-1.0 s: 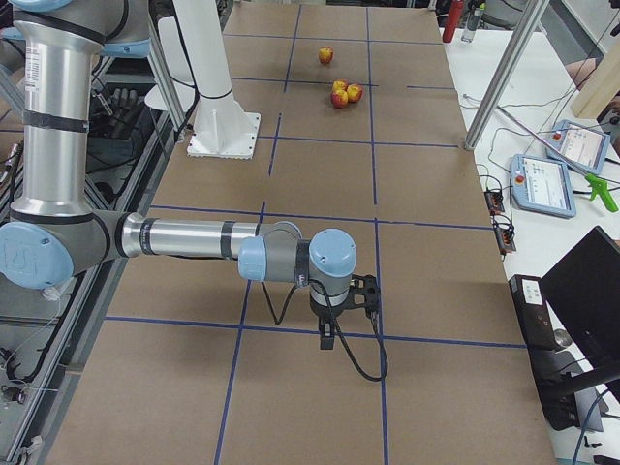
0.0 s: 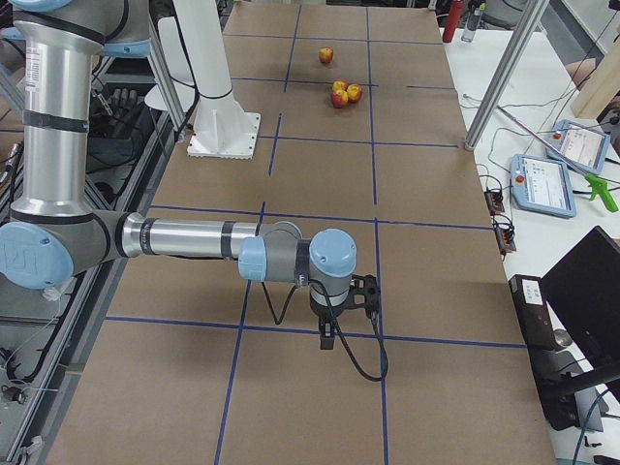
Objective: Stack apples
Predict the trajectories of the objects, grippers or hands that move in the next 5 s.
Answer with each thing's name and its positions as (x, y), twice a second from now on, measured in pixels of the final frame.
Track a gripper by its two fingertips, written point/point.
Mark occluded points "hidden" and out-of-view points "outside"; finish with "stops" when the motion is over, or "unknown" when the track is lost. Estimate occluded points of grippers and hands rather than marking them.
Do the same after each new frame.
red-yellow apple: (325, 55) (325, 55) (325, 55) (325, 55) (325, 55) (330, 60) (337, 67) (345, 74) (344, 78) stops
right gripper: outside outside (334, 44)/(334, 38) (328, 54)/(329, 47) (325, 58)/(326, 52) (329, 65)/(330, 58) (337, 72)/(338, 65) (346, 79)/(346, 72) (345, 83)/(345, 75) stops

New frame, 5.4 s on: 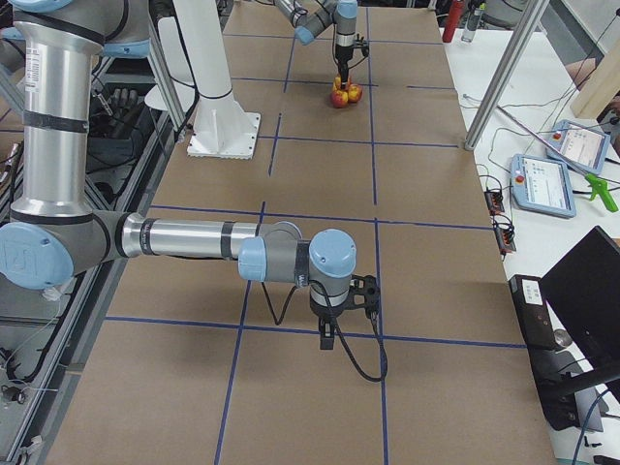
right gripper: (343, 87)/(343, 79) (345, 87)/(344, 79) (347, 86)/(346, 77) (348, 64)/(348, 57) outside outside outside outside outside outside outside

